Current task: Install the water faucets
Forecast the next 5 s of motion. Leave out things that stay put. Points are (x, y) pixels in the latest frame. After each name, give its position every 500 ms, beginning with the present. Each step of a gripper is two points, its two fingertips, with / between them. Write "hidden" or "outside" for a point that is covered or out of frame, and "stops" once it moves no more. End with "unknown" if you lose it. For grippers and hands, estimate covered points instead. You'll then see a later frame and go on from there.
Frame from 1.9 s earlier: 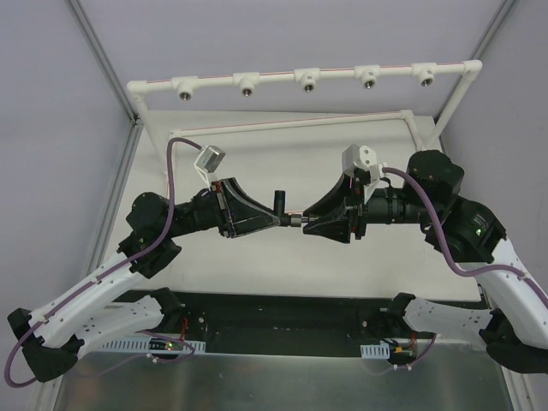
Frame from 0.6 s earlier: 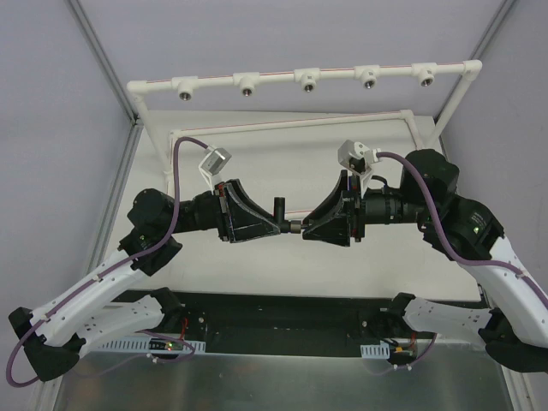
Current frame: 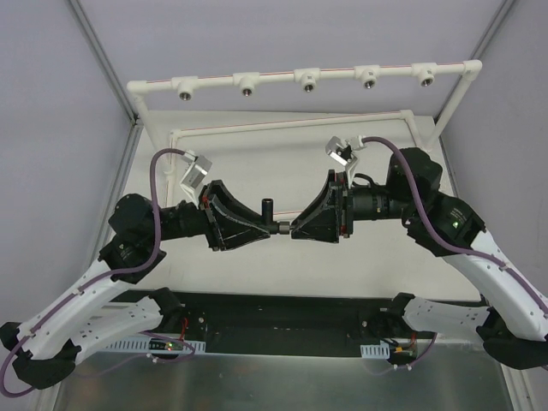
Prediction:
dark metal faucet: (284, 223) (275, 225) (270, 226) (267, 219) (266, 210) (264, 199) (254, 174) (264, 155) (279, 153) (287, 154) (292, 157)
robot's left gripper: (273, 224)/(272, 231) (264, 223)/(264, 234) (260, 219)/(261, 232) (256, 211)/(258, 224) (256, 206)/(259, 218) (254, 198)/(258, 210) (241, 180)/(247, 188) (270, 174)/(271, 177) (281, 173)/(279, 176) (288, 174)/(285, 177) (291, 176)/(288, 179)
robot's right gripper: (290, 232)/(291, 224) (282, 232)/(283, 227) (279, 230)/(280, 227) (273, 219)/(275, 220) (272, 211)/(274, 215) (282, 210)/(284, 214) (307, 216)/(313, 208) (297, 182)/(302, 170) (296, 172)/(300, 158) (296, 169)/(297, 152) (292, 164)/(293, 153)

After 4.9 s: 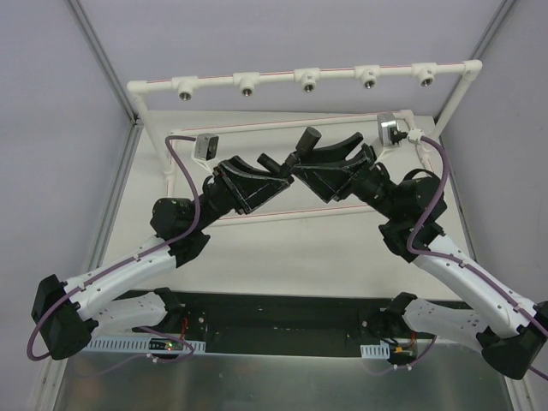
dark metal faucet: (292, 157) (294, 159) (295, 160) (293, 161) (285, 164) (284, 156) (275, 150) (262, 145) (265, 146) (284, 154) (288, 156)
robot's left gripper: (292, 177)/(288, 179) (293, 178)/(289, 181) (294, 181)/(290, 183) (294, 180)/(291, 184) (277, 179)/(281, 186) (272, 164)/(279, 173) (272, 153)/(280, 162) (263, 162)/(271, 167) (272, 165)/(274, 167) (288, 175)/(289, 178) (291, 178)/(291, 181)
robot's right gripper: (293, 165)/(294, 152) (291, 162)/(292, 152) (292, 160)/(292, 151) (290, 159)/(290, 153) (282, 164)/(283, 160) (281, 152)/(285, 152) (286, 140)/(292, 145) (298, 135)/(305, 138) (286, 156)/(292, 151) stops

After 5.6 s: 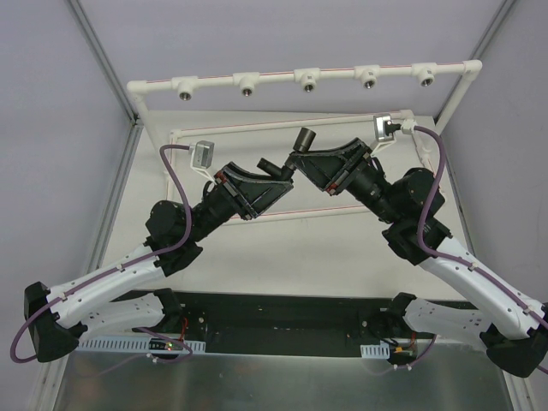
dark metal faucet: (289, 158) (288, 159) (291, 157) (291, 155) (291, 152) (290, 152) (277, 149) (265, 147) (278, 154) (288, 159) (288, 160)
robot's left gripper: (291, 178)/(291, 181) (285, 177)/(288, 182) (286, 172)/(291, 180) (281, 166)/(287, 176) (276, 154)/(283, 164) (276, 155)/(283, 165) (269, 163)/(276, 168) (271, 164)/(273, 167) (288, 173)/(288, 176) (294, 179)/(294, 182) (294, 181)/(294, 185)

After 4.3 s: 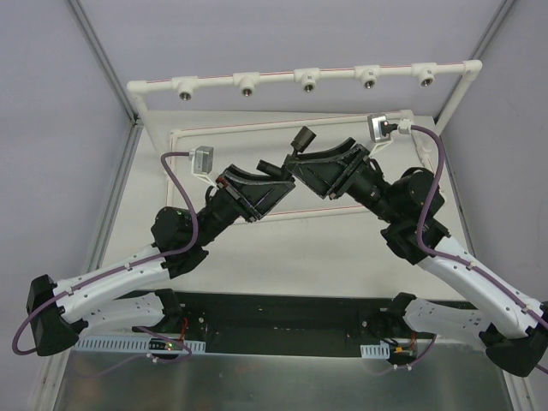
dark metal faucet: (288, 158) (289, 160) (288, 159) (287, 159) (284, 159) (277, 160) (272, 163) (287, 173) (298, 182) (300, 184) (282, 178)
robot's left gripper: (293, 177)/(293, 181) (294, 180)/(293, 184) (286, 180)/(290, 187) (274, 169)/(281, 178) (272, 164)/(280, 173) (271, 171)/(277, 178) (285, 184)/(285, 189) (300, 195)/(298, 201) (305, 206)/(301, 212) (306, 209)/(304, 215) (284, 196)/(288, 204)
robot's right gripper: (287, 163)/(289, 157) (288, 160)/(289, 159) (286, 163)/(287, 161) (280, 160)/(283, 160) (275, 160)/(284, 158) (288, 172)/(290, 161) (291, 189)/(290, 172) (293, 190)/(293, 175) (293, 188)/(293, 177) (293, 185)/(293, 180) (278, 178)/(280, 173)

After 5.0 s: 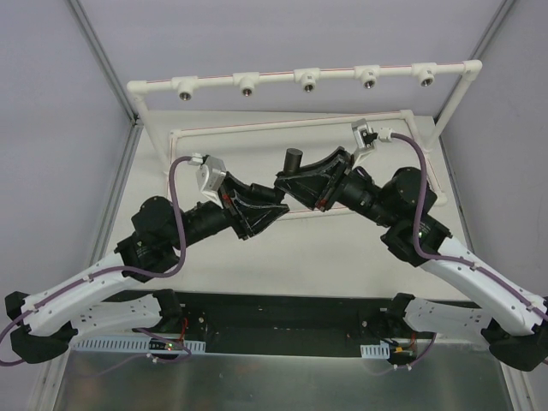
dark metal faucet: (281, 178) (285, 164) (274, 155) (254, 152) (266, 159) (290, 172) (295, 177) (296, 178) (287, 175) (280, 169) (278, 155)
robot's left gripper: (283, 195)/(287, 203) (276, 168)/(283, 178) (269, 160)/(277, 168) (255, 165)/(262, 172) (278, 178)/(280, 184) (297, 194)/(296, 201) (302, 201)/(300, 208) (302, 202)/(300, 208) (290, 197)/(292, 205) (273, 179)/(281, 186) (266, 157)/(275, 164)
robot's right gripper: (277, 177)/(280, 173) (279, 159)/(283, 157) (275, 161)/(287, 155) (287, 172)/(294, 158) (282, 196)/(285, 174) (295, 194)/(295, 173) (295, 190)/(295, 172) (289, 184)/(289, 176) (280, 180)/(282, 175) (275, 168)/(280, 166) (275, 150)/(282, 151)

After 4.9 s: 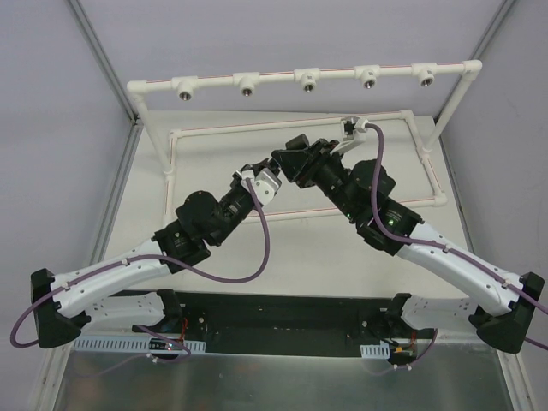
dark metal faucet: (282, 156) (254, 152) (260, 164) (272, 174) (278, 177) (277, 173) (278, 161) (269, 160) (266, 166) (277, 169) (280, 170)
robot's left gripper: (267, 159)/(275, 166) (247, 163)/(257, 168) (258, 177)/(264, 181) (281, 195)/(284, 200) (288, 201)/(291, 206) (276, 189)/(282, 196) (267, 167)/(275, 175) (260, 170)/(269, 177) (277, 188)/(282, 193) (286, 190)/(289, 194) (286, 192)/(290, 197)
robot's right gripper: (275, 152)/(281, 152) (280, 150)/(294, 147) (273, 174)/(284, 163) (271, 179)/(279, 168) (273, 176)/(277, 171) (269, 169)/(274, 165) (273, 153)/(279, 154) (273, 153)/(288, 154) (272, 175)/(281, 167) (276, 174)/(281, 168) (280, 172)/(283, 170)

